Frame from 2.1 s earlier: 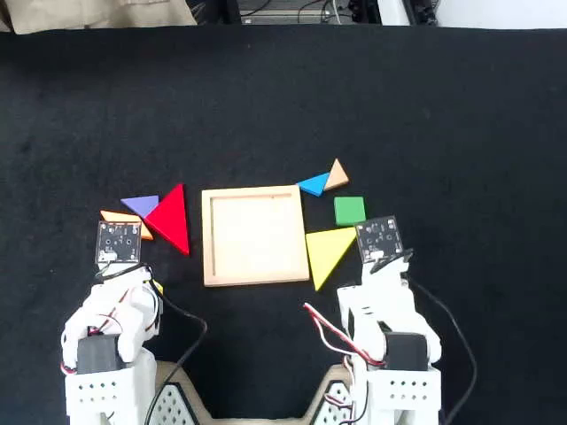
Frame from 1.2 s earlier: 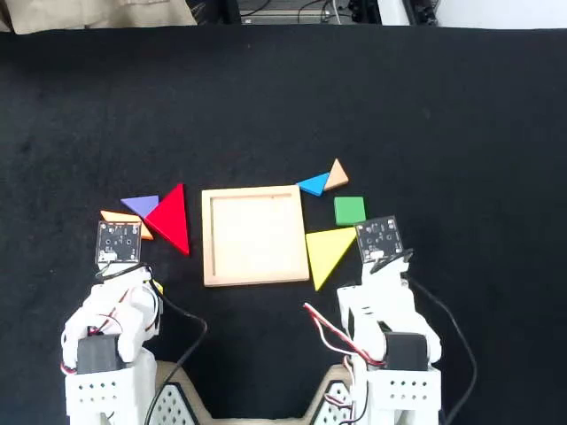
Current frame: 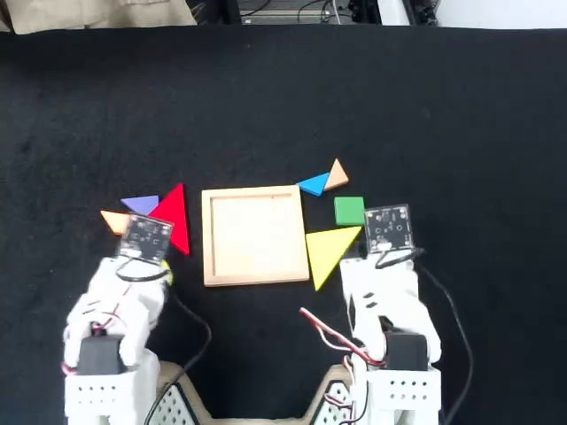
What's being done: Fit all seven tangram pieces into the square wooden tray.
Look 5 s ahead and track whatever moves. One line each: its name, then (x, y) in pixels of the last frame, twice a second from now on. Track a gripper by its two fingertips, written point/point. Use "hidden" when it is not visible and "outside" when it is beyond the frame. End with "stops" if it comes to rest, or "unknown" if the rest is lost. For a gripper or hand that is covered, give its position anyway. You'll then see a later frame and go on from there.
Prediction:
large red triangle: (172, 219) (172, 219) (172, 219) (172, 219) (173, 219) (178, 219) (182, 219) (185, 218) (188, 218) (187, 219) (180, 227)
left gripper: (135, 257)/(163, 264) (96, 225)/(137, 243) (111, 208)/(163, 208) (137, 207)/(200, 204) (138, 213)/(197, 207) (148, 218)/(201, 209) (154, 216)/(207, 207) (159, 213)/(212, 204) (164, 209)/(215, 201) (167, 210)/(212, 204) (167, 215)/(201, 211)
right gripper: (362, 242)/(379, 243) (357, 210)/(372, 212) (354, 211)/(370, 213) stops

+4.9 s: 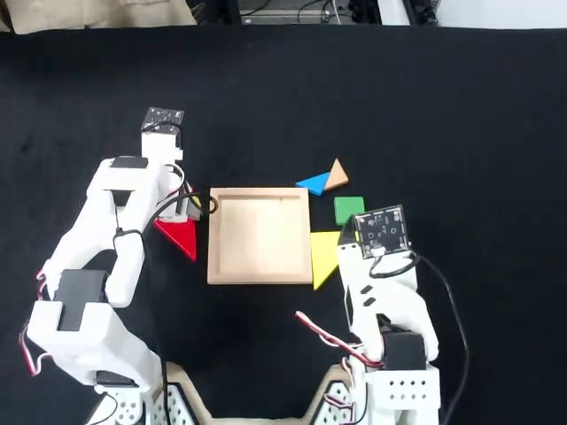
large red triangle: (180, 224) (178, 238) (173, 266) (173, 266) (173, 266) (173, 268) (174, 278) (174, 277) (173, 276) (171, 273) (170, 270)
left gripper: (167, 212)/(200, 208) (171, 227)/(205, 223) (136, 250)/(192, 236) (134, 272)/(190, 243) (140, 277)/(192, 237) (142, 273)/(191, 237) (148, 264)/(180, 241) (142, 251)/(170, 248) (139, 238)/(159, 265) (150, 240)/(168, 275) (160, 242)/(176, 286)

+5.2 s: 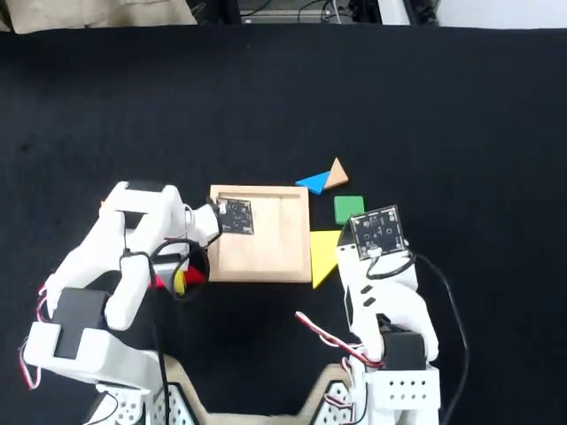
large red triangle: (169, 268) (164, 257) (159, 245) (155, 236) (155, 236) (155, 236) (157, 233) (162, 231) (167, 229) (173, 227) (173, 225)
left gripper: (165, 243)/(180, 290) (157, 234)/(170, 287) (150, 226)/(160, 283) (144, 217)/(153, 279) (147, 210)/(154, 268) (150, 213)/(156, 270) (148, 211)/(155, 266) (153, 212)/(158, 260) (160, 214)/(163, 255) (167, 216)/(167, 250) (167, 218)/(168, 230)
right gripper: (350, 218)/(367, 217) (350, 218)/(367, 217) (350, 218)/(367, 217) (350, 218)/(367, 217) (350, 219)/(367, 217) (342, 224)/(359, 221) stops

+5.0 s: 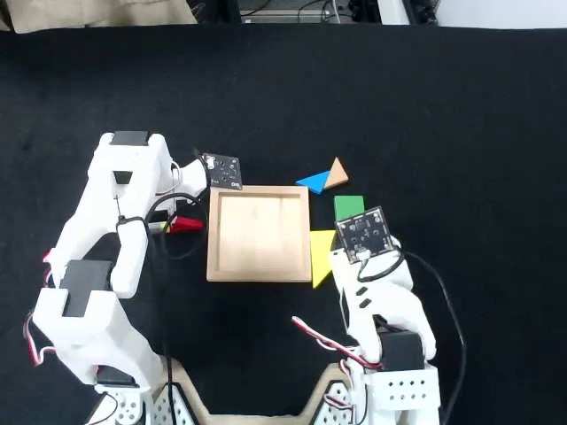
large red triangle: (173, 225) (198, 195) (212, 195) (249, 209) (244, 215) (239, 221) (233, 228) (225, 239) stops
left gripper: (167, 218)/(168, 230) (190, 191)/(197, 206) (206, 194)/(219, 191) (243, 211)/(257, 209) (236, 216)/(255, 211) (229, 221)/(252, 213) (217, 226)/(245, 215) (195, 234)/(225, 227) (209, 255)/(237, 261) (208, 257)/(232, 267) (203, 253)/(223, 266)

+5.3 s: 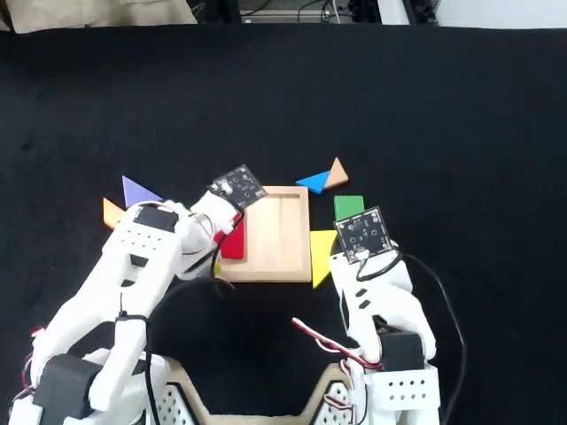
large red triangle: (227, 239) (229, 234) (232, 228) (234, 224) (234, 223) (235, 222) (237, 220) (241, 219) (246, 226) stops
left gripper: (200, 251)/(218, 266) (212, 246)/(230, 257) (224, 241)/(242, 249) (224, 228)/(245, 232) (223, 236)/(245, 240) (225, 236)/(248, 239) (222, 234)/(244, 238) (223, 239)/(245, 244) (245, 250)/(272, 257) (248, 215)/(290, 221) (246, 221)/(275, 229)
right gripper: (339, 230)/(356, 227) (339, 231)/(356, 227) (339, 232)/(356, 228) (339, 232)/(356, 228) (339, 232)/(356, 228) (339, 232)/(356, 228) (339, 232)/(356, 228) (339, 232)/(356, 228) (348, 228)/(365, 226) (385, 212)/(401, 215) (383, 215)/(399, 217)

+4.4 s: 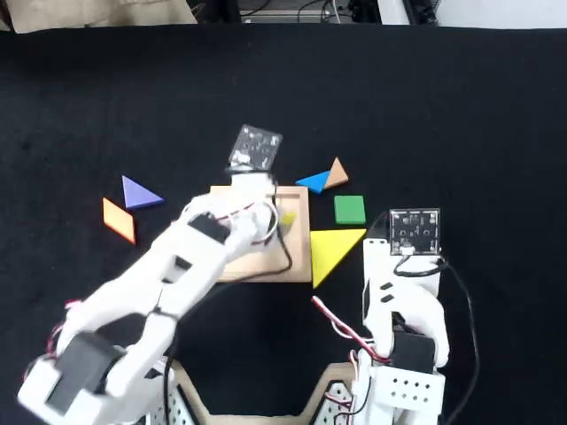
large red triangle: (246, 226) (246, 229) (240, 232) (234, 234) (229, 236) stops
left gripper: (247, 213)/(291, 219) (253, 221)/(283, 230) (216, 221)/(245, 226) (179, 221)/(208, 223) (131, 234)/(162, 227) (121, 231)/(151, 224) (116, 229)/(145, 222) stops
right gripper: (384, 212)/(400, 215) (385, 212)/(401, 215) (374, 225)/(390, 225) (362, 238)/(378, 235) (351, 248)/(367, 242) (352, 240)/(374, 225) (346, 251)/(357, 220) (339, 262)/(337, 223) (337, 262)/(331, 223) (337, 259)/(331, 222) (337, 255)/(331, 221)

